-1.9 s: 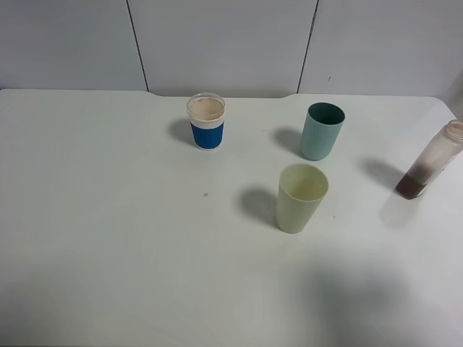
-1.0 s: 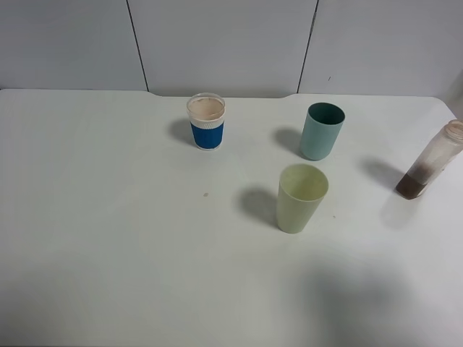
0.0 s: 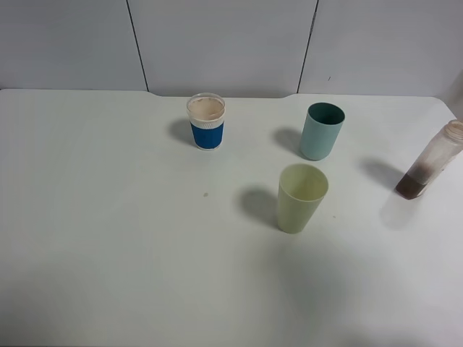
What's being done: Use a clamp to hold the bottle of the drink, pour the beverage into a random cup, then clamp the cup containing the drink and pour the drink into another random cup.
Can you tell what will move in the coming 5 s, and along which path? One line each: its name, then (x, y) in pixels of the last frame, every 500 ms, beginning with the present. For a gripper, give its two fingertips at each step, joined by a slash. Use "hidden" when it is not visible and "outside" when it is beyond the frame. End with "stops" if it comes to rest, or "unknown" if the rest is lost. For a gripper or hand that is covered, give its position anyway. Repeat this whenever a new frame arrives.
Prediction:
black robot gripper: outside outside outside outside outside (412, 153)/(462, 158) (411, 163)/(462, 167) (410, 174)/(462, 179) (423, 174)/(462, 179) (439, 180)/(462, 186) (431, 184)/(462, 188)

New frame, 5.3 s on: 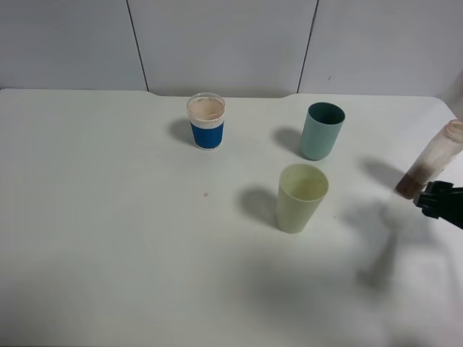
clear drink bottle with pink label: (432, 160) (432, 160) (432, 160) (433, 160) (435, 160) (435, 160) (441, 162) (445, 163) (441, 160) (435, 151) (438, 127)
black robot gripper: (427, 186)/(462, 189) (413, 181)/(461, 184) (398, 176)/(459, 178) (402, 173)/(462, 175) (402, 163)/(462, 165) (398, 163)/(461, 165) (404, 169)/(461, 171) (411, 165)/(462, 168) (411, 162)/(458, 165) (411, 159)/(449, 163) (413, 136)/(453, 140)

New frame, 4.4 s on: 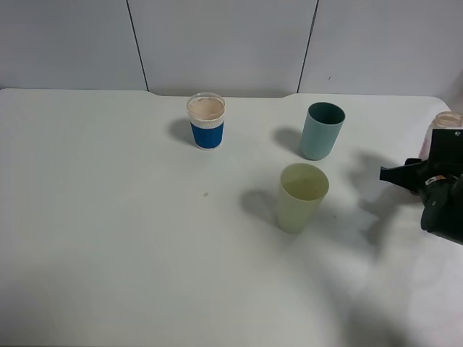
clear drink bottle with pink label: (435, 154) (438, 130) (441, 106) (440, 97) (421, 95) (380, 92) (356, 99) (376, 102) (406, 102) (413, 94) (392, 93)
black robot gripper: (411, 162)/(449, 166) (413, 138)/(452, 142) (415, 115)/(456, 119) (412, 108)/(456, 112) (394, 110)/(439, 112) (357, 109)/(400, 108) (335, 120)/(377, 113) (355, 127)/(400, 117) (387, 129)/(433, 115) (398, 120)/(441, 103) (380, 118)/(419, 97)

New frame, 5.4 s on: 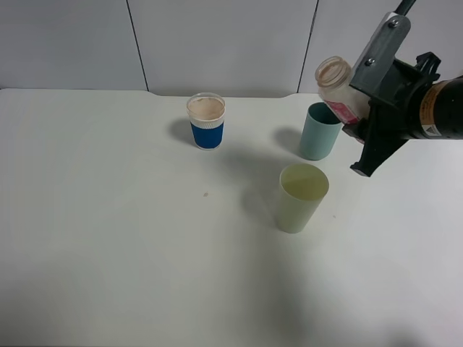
clear drink bottle with pink label: (358, 107) (339, 108) (342, 112) (363, 127) (363, 132) (363, 136) (366, 138) (367, 140) (368, 142) stops
black robot gripper: (349, 129)/(381, 105) (335, 131)/(360, 102) (342, 134)/(363, 104) (360, 149)/(381, 119) (361, 154)/(378, 121) (362, 159)/(375, 123) (366, 160)/(377, 123) (369, 162)/(377, 124) (371, 163)/(377, 124) (373, 164)/(377, 125) (375, 165)/(377, 125)

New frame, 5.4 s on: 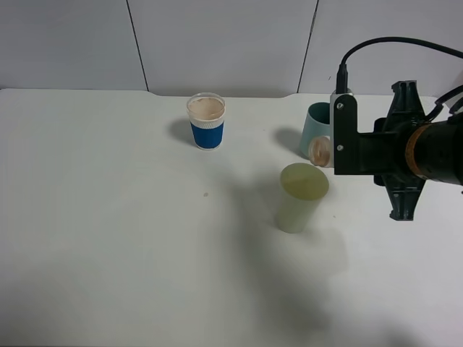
clear drink bottle with pink label: (368, 147) (371, 147) (370, 147) (371, 147) (375, 146) (378, 146) (381, 145) (385, 144) (383, 139) (382, 134) (381, 132)
black robot gripper: (377, 166)/(377, 126) (380, 165)/(379, 125) (381, 164)/(376, 124) (384, 163)/(377, 124) (388, 162)/(381, 123) (393, 161)/(385, 122) (395, 160)/(388, 121) (398, 159)/(391, 120) (398, 154)/(390, 115) (396, 149)/(388, 110) (396, 147)/(387, 108)

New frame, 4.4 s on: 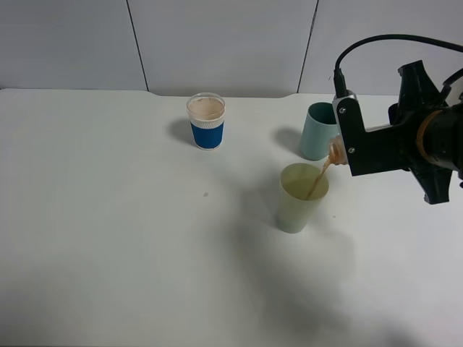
clear drink bottle with pink label: (382, 134) (382, 133) (380, 131) (375, 128) (370, 127) (361, 129) (364, 123) (361, 119) (361, 112) (359, 119) (355, 130)
black robot gripper: (396, 150)/(389, 111) (396, 147)/(388, 108) (394, 145)/(385, 106) (391, 142)/(380, 103) (386, 140)/(375, 102) (378, 141)/(366, 103) (382, 135)/(369, 98) (381, 131)/(365, 94) (381, 123)/(365, 86) (377, 132)/(366, 94) (364, 150)/(370, 112)

